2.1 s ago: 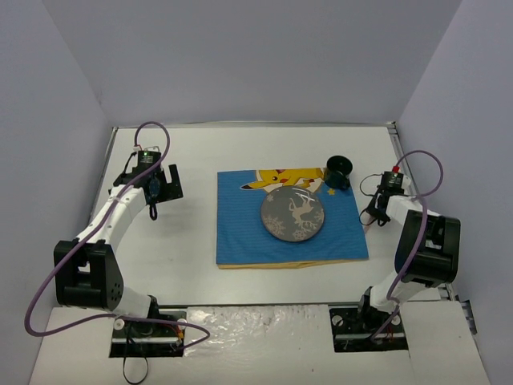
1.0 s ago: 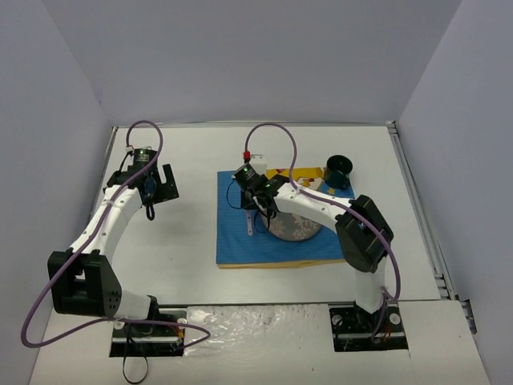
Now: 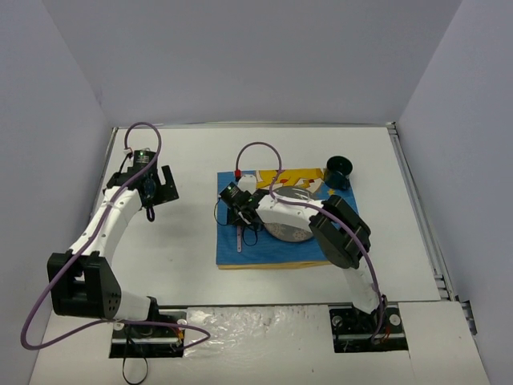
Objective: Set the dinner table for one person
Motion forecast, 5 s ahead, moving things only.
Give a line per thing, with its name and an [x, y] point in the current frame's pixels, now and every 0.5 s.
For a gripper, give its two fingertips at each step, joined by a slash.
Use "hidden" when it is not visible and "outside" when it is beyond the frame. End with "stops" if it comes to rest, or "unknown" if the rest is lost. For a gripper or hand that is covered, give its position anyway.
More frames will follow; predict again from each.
pink-handled knife: hidden [156, 176] [156, 176] [156, 176] [166, 171] [196, 157] [213, 165] [215, 165] [216, 163] [274, 177] [326, 199]
robot's left gripper: [141, 208]/[171, 198] [148, 193]/[175, 184] [147, 186]/[165, 178] [154, 181]/[159, 179] [160, 182]/[163, 180] [205, 165]/[207, 164] [213, 169]/[215, 167] [216, 170]/[218, 168] [218, 169]/[220, 167] [201, 180]/[225, 171] [182, 191]/[209, 188]
robot's right gripper: [233, 221]/[243, 221] [229, 197]/[255, 196] [247, 198]/[275, 195] [251, 199]/[278, 197] [244, 199]/[270, 194] [223, 186]/[244, 179] [219, 187]/[230, 184] [219, 186]/[226, 183] [223, 183]/[225, 183] [275, 195]/[277, 195] [328, 217]/[330, 217]

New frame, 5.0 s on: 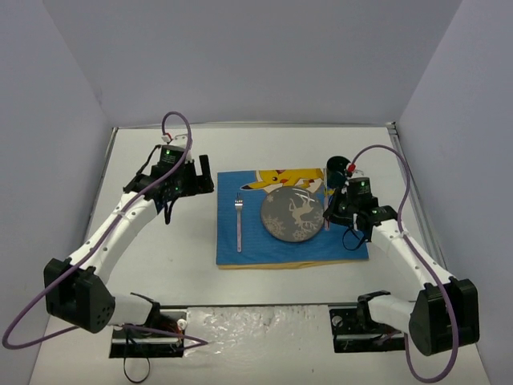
pink-handled knife: [326, 199] [336, 214] [337, 218] [337, 224] [337, 224] [337, 224] [337, 221] stops
robot's left gripper: [185, 188]/[211, 184] [175, 192]/[202, 190] [174, 192]/[201, 190] [174, 192]/[201, 190] [174, 192]/[201, 190] [174, 192]/[201, 190] [173, 192]/[200, 189] [172, 192]/[199, 189] [172, 192]/[199, 189] [171, 193]/[198, 190] [134, 171]/[170, 166]
robot's right gripper: [325, 214]/[327, 215] [337, 230]/[339, 231] [337, 233]/[340, 234] [340, 232]/[352, 236] [336, 222]/[344, 224] [333, 226]/[341, 228] [336, 225]/[339, 226] [339, 220]/[342, 220] [338, 223]/[341, 223] [331, 215]/[349, 215] [382, 148]/[422, 157]

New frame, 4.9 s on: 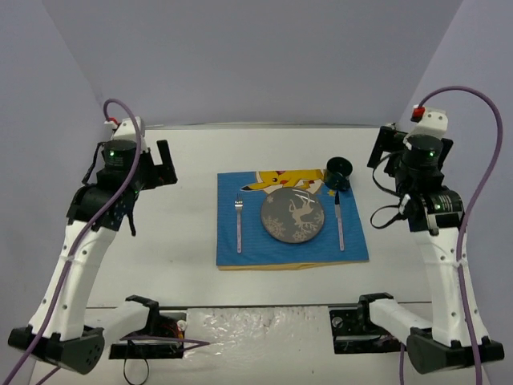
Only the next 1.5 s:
robot's left gripper: [137, 171]/[173, 166] [101, 186]/[141, 179] [95, 209]/[136, 201] [97, 214]/[137, 207]
robot's right gripper: [379, 148]/[418, 156] [420, 174]/[465, 191] [434, 199]/[480, 217] [436, 202]/[481, 220]

